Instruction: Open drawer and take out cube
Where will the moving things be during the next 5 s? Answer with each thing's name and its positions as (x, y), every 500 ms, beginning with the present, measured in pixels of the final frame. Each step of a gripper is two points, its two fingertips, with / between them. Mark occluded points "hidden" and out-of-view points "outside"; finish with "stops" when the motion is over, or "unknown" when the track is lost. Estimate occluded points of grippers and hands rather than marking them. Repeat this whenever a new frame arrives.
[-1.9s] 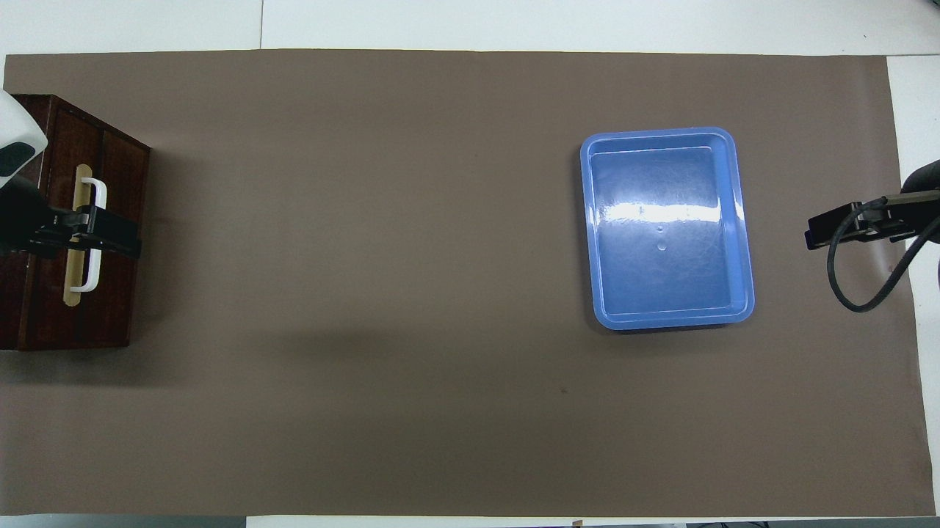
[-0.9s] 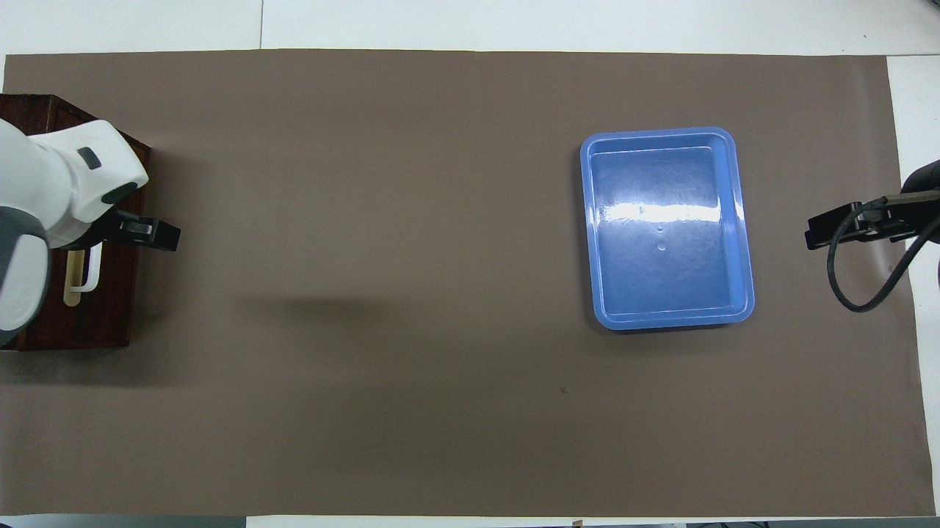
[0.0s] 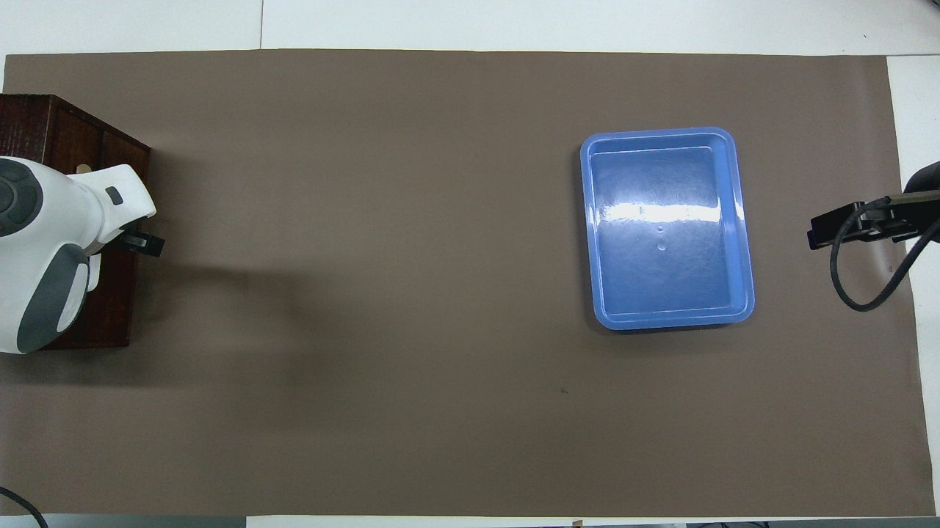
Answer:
wooden drawer with white handle: (41, 229) (41, 229) (86, 229) (120, 230) (129, 230) stops
yellow cube: hidden hidden (100, 251) (125, 254) (137, 255) (137, 255) (137, 255) (138, 254) (136, 236) (216, 238) (361, 265)
robot's left gripper: (142, 242)/(75, 225) (158, 247)/(95, 228) (236, 240)/(174, 227) (288, 243)/(228, 235) (243, 203)/(174, 210) (135, 184)/(91, 237) (116, 213)/(96, 272) (126, 223)/(112, 279) (112, 220)/(107, 255) (198, 202)/(201, 242) (339, 246)/(346, 284)
robot's right gripper: (892, 232)/(814, 239) (893, 232)/(815, 239) (891, 232)/(813, 239) (892, 232)/(814, 239) (892, 232)/(815, 239) (892, 232)/(815, 239) (891, 232)/(814, 239) (858, 246)/(780, 237) (728, 271)/(667, 232) (577, 280)/(545, 219) (477, 281)/(467, 216)

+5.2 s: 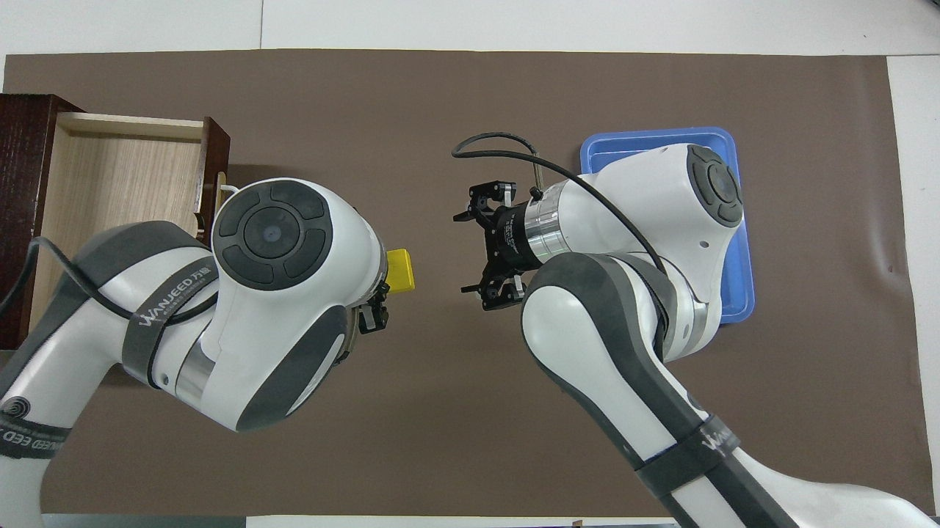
yellow cube: (389, 270) (407, 263) (416, 267) (415, 267) (414, 269) (415, 272) (415, 273) (418, 268) (458, 242) (556, 199) (608, 210)
robot's left gripper: (365, 254)/(375, 292) (384, 247)/(395, 284) (390, 250)/(401, 287) (390, 251)/(401, 288) (389, 253)/(400, 290) (391, 258)/(401, 295) (390, 257)/(401, 294) (343, 225)/(354, 289) (264, 217)/(264, 275) (213, 204)/(205, 263) (205, 202)/(195, 261)
robot's right gripper: (466, 286)/(458, 221) (450, 295)/(441, 234) (446, 302)/(431, 240) (441, 308)/(424, 247) (433, 313)/(415, 252) (423, 295)/(414, 258) (422, 294)/(413, 257) (418, 293)/(408, 256) (463, 261)/(456, 224) (559, 218)/(555, 183) (612, 232)/(605, 201)

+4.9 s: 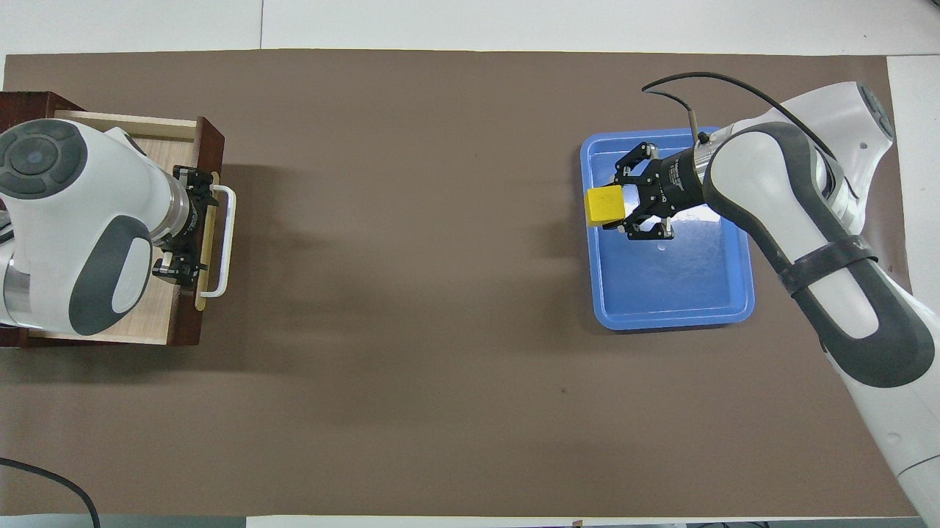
wooden drawer with white handle: (123, 229) (122, 229) (121, 229) (120, 229) (120, 229) (120, 229) (108, 229) (80, 229) (50, 229) (41, 229) (41, 229)
yellow cube: (605, 205) (616, 226) (626, 246) (632, 257) stops
robot's left gripper: (208, 203)/(198, 262) (205, 202)/(195, 261) (205, 202)/(195, 261) (205, 202)/(195, 261) (254, 202)/(237, 261) (259, 202)/(241, 260) (201, 195)/(184, 254) (68, 191)/(50, 251) (87, 190)/(56, 251) (118, 224)/(46, 265) (144, 256)/(65, 271)
robot's right gripper: (604, 225)/(598, 194) (627, 250)/(620, 220) (630, 268)/(623, 240) (632, 274)/(625, 243) (638, 281)/(627, 232) (643, 270)/(633, 217) (671, 261)/(656, 198) (745, 248)/(709, 186) (864, 249)/(792, 223) outside/(864, 243) (933, 231)/(852, 239)

